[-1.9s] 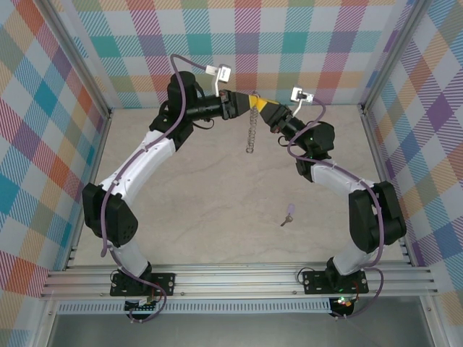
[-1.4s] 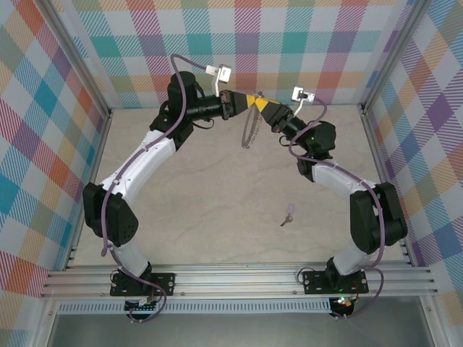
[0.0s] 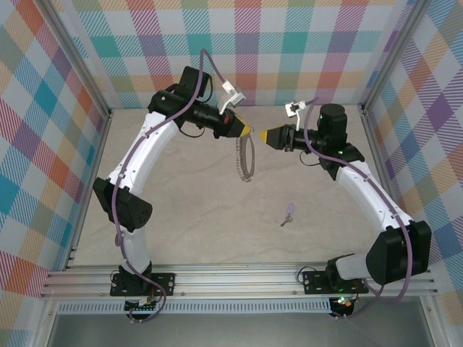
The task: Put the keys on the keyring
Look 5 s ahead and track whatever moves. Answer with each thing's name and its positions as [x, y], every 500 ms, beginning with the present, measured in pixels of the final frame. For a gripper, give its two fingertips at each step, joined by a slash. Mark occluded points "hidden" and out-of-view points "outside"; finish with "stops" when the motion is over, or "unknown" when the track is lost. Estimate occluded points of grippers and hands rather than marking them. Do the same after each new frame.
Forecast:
metal keyring holder with rings: [246, 155] [249, 156] [252, 156] [248, 158] [250, 143] [250, 137] [248, 134] [247, 131] [248, 131] [248, 134] [245, 133]
robot's left gripper: [249, 131]/[249, 131] [250, 133]/[250, 133] [251, 134]/[251, 134] [251, 130]/[253, 133] [233, 112]/[243, 118] [233, 101]/[242, 104] [240, 100]/[244, 101] [246, 103]/[249, 104] [246, 105]/[249, 106] [248, 107]/[251, 108] [249, 107]/[251, 109]
robot's right gripper: [261, 134]/[264, 133] [258, 131]/[261, 130] [254, 133]/[256, 132] [255, 130]/[255, 130] [262, 120]/[262, 120] [259, 108]/[259, 108] stops

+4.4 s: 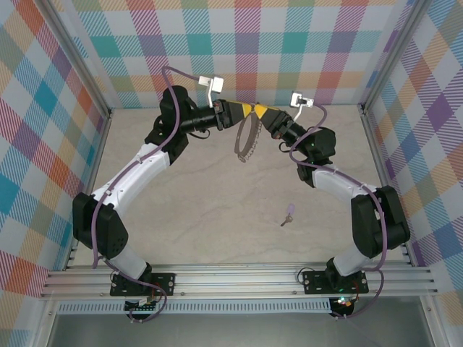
metal keyring holder with rings: [249, 134] [246, 133] [240, 131] [246, 136] [243, 134] [244, 135] [245, 136] [251, 141] [251, 150] [250, 157] [250, 158]
robot's left gripper: [248, 107]/[251, 108] [249, 107]/[251, 108] [251, 109]/[253, 110] [250, 109]/[252, 111] [247, 108]/[251, 110] [247, 108]/[249, 110] [247, 110]/[248, 110] [249, 113]/[249, 114] [249, 120]/[249, 120] [248, 133]/[248, 133] [248, 133]/[248, 133]
robot's right gripper: [257, 107]/[257, 107] [256, 107]/[256, 107] [254, 108]/[254, 108] [254, 108]/[254, 108] [254, 109]/[254, 109] [254, 108]/[254, 108] [254, 109]/[254, 109] [256, 111]/[257, 109] [269, 124]/[273, 122] [262, 135]/[263, 133] [258, 134]/[258, 133]

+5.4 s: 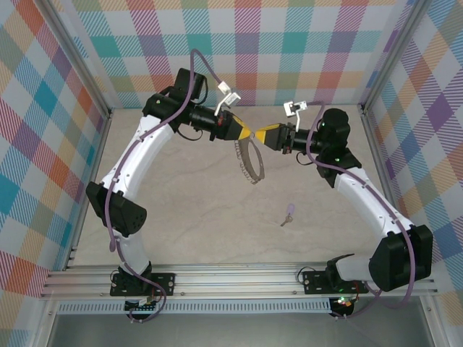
metal keyring holder with rings: [250, 158] [250, 159] [250, 157] [250, 151] [250, 146] [249, 141] stops
robot's left gripper: [249, 133]/[249, 133] [249, 132]/[249, 133] [249, 128]/[250, 131] [233, 116]/[239, 121] [235, 115]/[240, 116] [243, 111]/[247, 113] [247, 114]/[251, 117] stops
robot's right gripper: [256, 134]/[257, 133] [253, 136]/[254, 135] [254, 133]/[254, 133] [257, 128]/[257, 128] [259, 116]/[260, 116] stops

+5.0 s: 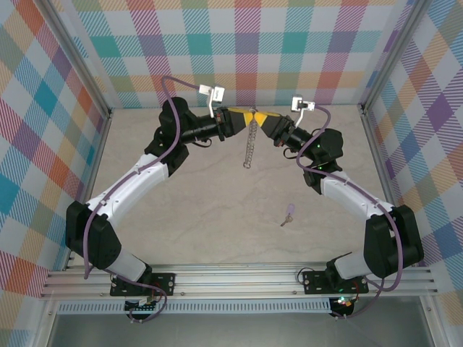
metal keyring holder with rings: [251, 140] [248, 142] [252, 142] [255, 152] [254, 156] [254, 156] [255, 155] [253, 150] [252, 146] stops
robot's left gripper: [251, 115]/[253, 116] [251, 114]/[251, 114] [251, 120]/[251, 120] [254, 126]/[254, 126] [254, 132]/[254, 132] [255, 133]/[255, 133] [254, 129]/[255, 131] [239, 117]/[243, 122] [242, 113]/[244, 116] [246, 114]/[248, 118] [249, 118]/[251, 121]
robot's right gripper: [256, 115]/[256, 115] [256, 114]/[256, 114] [268, 116]/[270, 114] [270, 126]/[271, 123] [262, 131]/[263, 128] [258, 132]/[258, 131] [258, 130]/[258, 130] [260, 124]/[260, 124] [259, 118]/[259, 118] stops

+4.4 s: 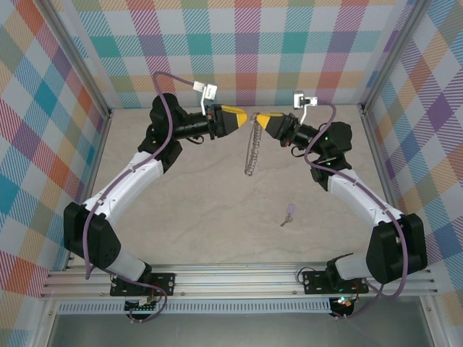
metal keyring holder with rings: [254, 145] [253, 145] [252, 145] [252, 146] [254, 148] [256, 151] [254, 156] [250, 161] [245, 166] [237, 169] [235, 169]
robot's left gripper: [245, 113]/[247, 117] [249, 118]/[251, 121] [252, 120]/[253, 123] [252, 121]/[253, 122] [253, 122]/[253, 122] [253, 129]/[253, 129] [243, 137]/[243, 138] [235, 148]/[235, 148] stops
robot's right gripper: [259, 117]/[259, 117] [258, 117]/[258, 117] [258, 117]/[258, 117] [258, 117]/[258, 117] [257, 117]/[257, 117] [267, 120]/[273, 118] [279, 152]/[299, 160] [287, 195]/[296, 199] [287, 212]/[294, 214] stops

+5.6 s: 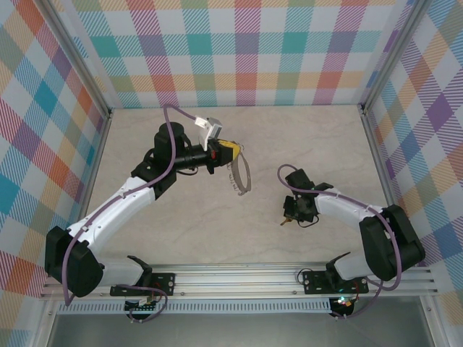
metal keyring holder with rings: [239, 170] [239, 169] [243, 169] [244, 171] [242, 170] [240, 171] [245, 171] [249, 168] [253, 165] [257, 171] [257, 169]
key with purple tag: [289, 215] [289, 215] [288, 215] [288, 215] [288, 215] [287, 214] [275, 178] [273, 162] [275, 153] [271, 151] [267, 152]
robot's left gripper: [239, 149]/[239, 149] [239, 149]/[239, 149] [239, 149]/[239, 149] [240, 150]/[240, 150] [241, 150]/[241, 150] [241, 150]/[241, 150] [244, 150]/[244, 150] [247, 146]/[247, 146] [253, 145]/[253, 145] [259, 149]/[259, 149] [259, 147]/[259, 147]
robot's right gripper: [288, 214]/[292, 215] [289, 213]/[291, 214] [288, 212]/[290, 213] [288, 212]/[289, 212] [287, 212]/[290, 213] [288, 212]/[289, 212] [274, 168]/[274, 168] [273, 144]/[274, 144] [278, 145]/[278, 145] [273, 144]/[273, 144] [269, 146]/[269, 146]

